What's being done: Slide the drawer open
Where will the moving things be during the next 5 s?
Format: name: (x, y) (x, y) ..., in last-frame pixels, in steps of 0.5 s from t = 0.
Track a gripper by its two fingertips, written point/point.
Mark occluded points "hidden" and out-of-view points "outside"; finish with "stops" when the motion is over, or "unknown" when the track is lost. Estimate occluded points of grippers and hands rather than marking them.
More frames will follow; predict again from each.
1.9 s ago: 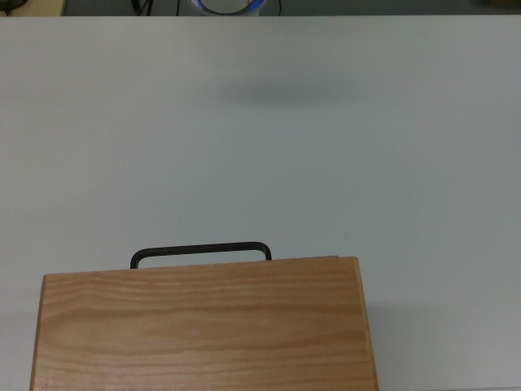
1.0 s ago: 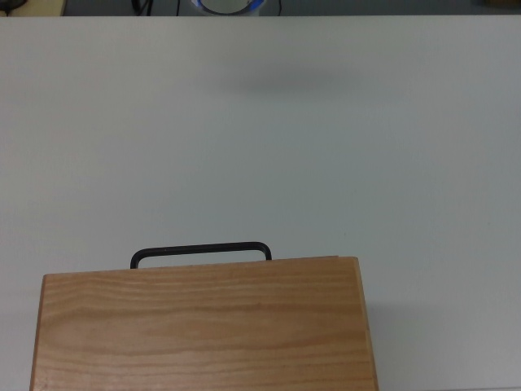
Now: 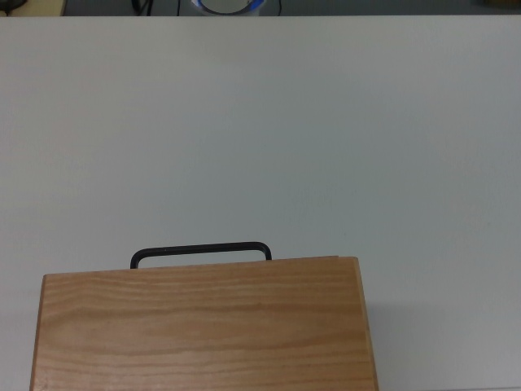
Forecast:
wooden drawer with black handle: (206, 362) (206, 362) (206, 362) (206, 362) (206, 362) (206, 362) (206, 362) (206, 355) (205, 331) (204, 290) (202, 230)
gripper: outside outside outside (194, 19)/(195, 44) (187, 127)/(180, 154) (178, 211)/(170, 242) (186, 231)/(185, 258) (192, 245)/(194, 254) (190, 243)/(191, 249) (171, 190)/(171, 198) (169, 137)/(170, 145)

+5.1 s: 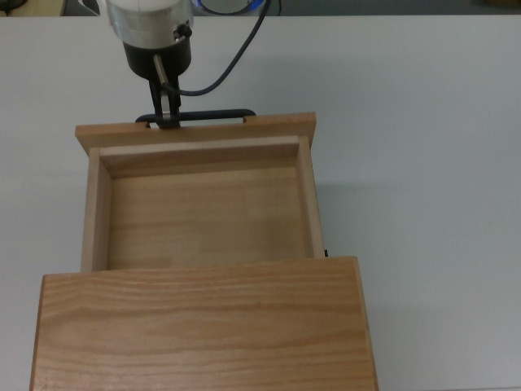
wooden drawer with black handle: (201, 218) (200, 187) (199, 181) stops
gripper: (168, 125)/(169, 134) (168, 90)/(168, 99) (160, 80)/(161, 89) (151, 77)/(151, 82) (140, 21)/(142, 46) outside/(149, 1) outside outside outside outside outside

